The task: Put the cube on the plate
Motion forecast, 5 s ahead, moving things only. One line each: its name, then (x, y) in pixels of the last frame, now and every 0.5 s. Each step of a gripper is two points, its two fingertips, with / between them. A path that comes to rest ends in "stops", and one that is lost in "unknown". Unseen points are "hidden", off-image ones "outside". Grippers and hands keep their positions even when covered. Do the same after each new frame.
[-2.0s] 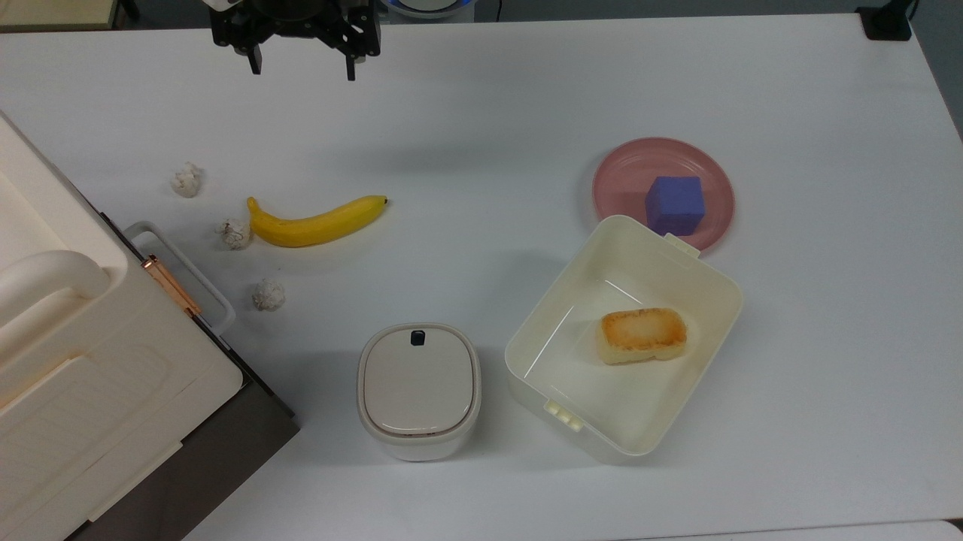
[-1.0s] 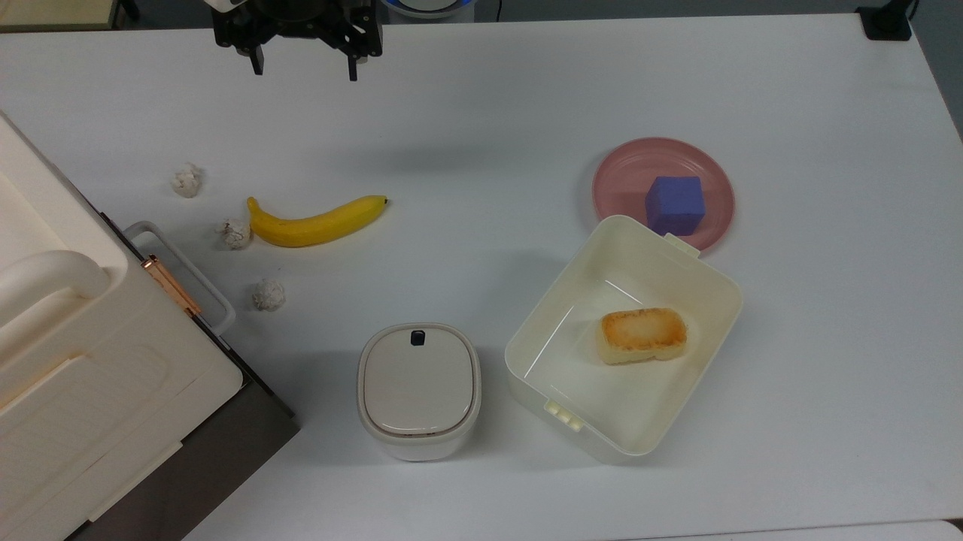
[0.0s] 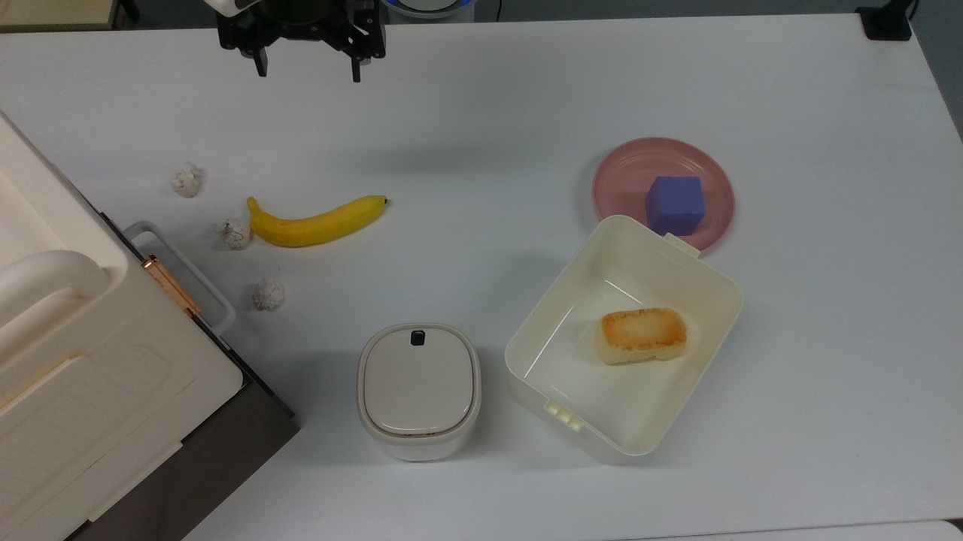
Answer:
gripper: (266, 72)/(354, 77) (274, 73)/(360, 78) (279, 75)/(365, 79) (280, 74)/(365, 80) (290, 78)/(375, 83) (300, 81)/(384, 86) (299, 80)/(383, 86) (294, 79)/(378, 84) (306, 86)/(390, 90) (466, 92)/(544, 82) (612, 132)/(682, 120)

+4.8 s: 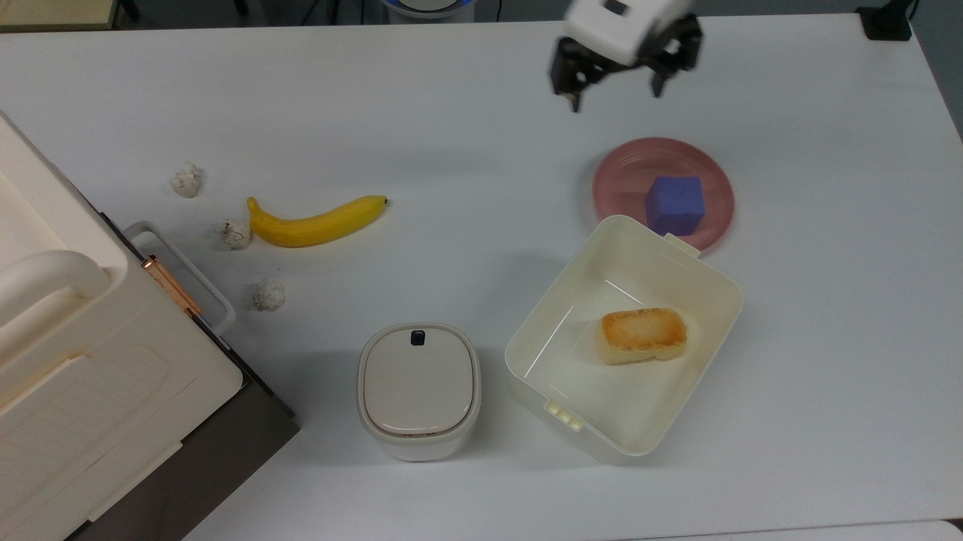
purple cube: (676, 204) (676, 204) (676, 205) (667, 197) (612, 168) (535, 203) (469, 234) stops
gripper: (576, 107)/(650, 94) (641, 177)/(704, 166) (651, 193)/(711, 185) (656, 201)/(690, 196) (592, 159)/(626, 154) (452, 206)/(487, 202) (447, 231)/(484, 227) (413, 218)/(483, 214) (398, 173)/(473, 172) (393, 83)/(475, 84) (402, 160)/(476, 157)

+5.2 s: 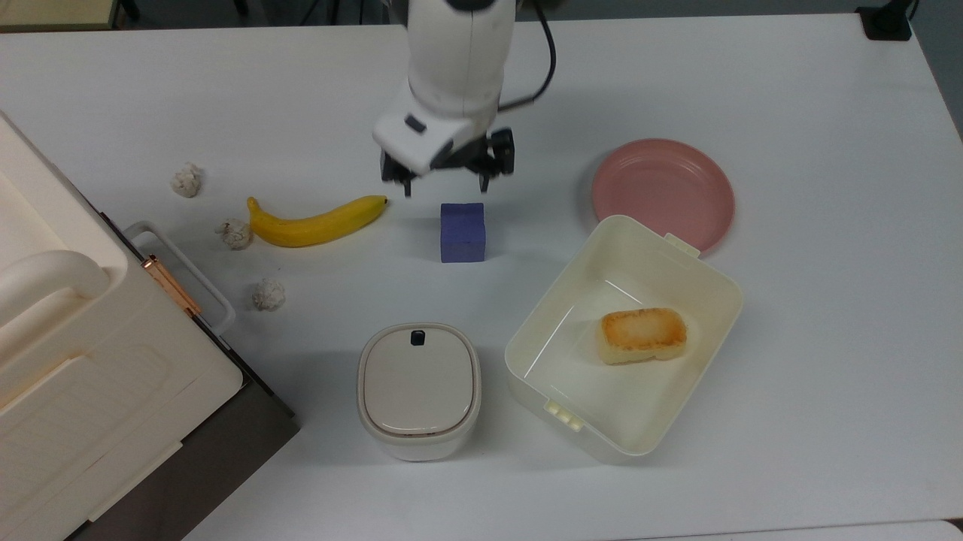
purple cube: (463, 233) (464, 233) (468, 232) (476, 212) (584, 184) (661, 180) (666, 191) stops
gripper: (408, 191)/(478, 187) (433, 241)/(496, 233) (449, 243)/(485, 238) (456, 221)/(493, 216) (569, 190)/(603, 185) (646, 183)/(679, 179) (642, 197)/(689, 192) (622, 169)/(686, 167) (506, 119)/(580, 127) (382, 101)/(464, 110) (345, 100)/(427, 107)

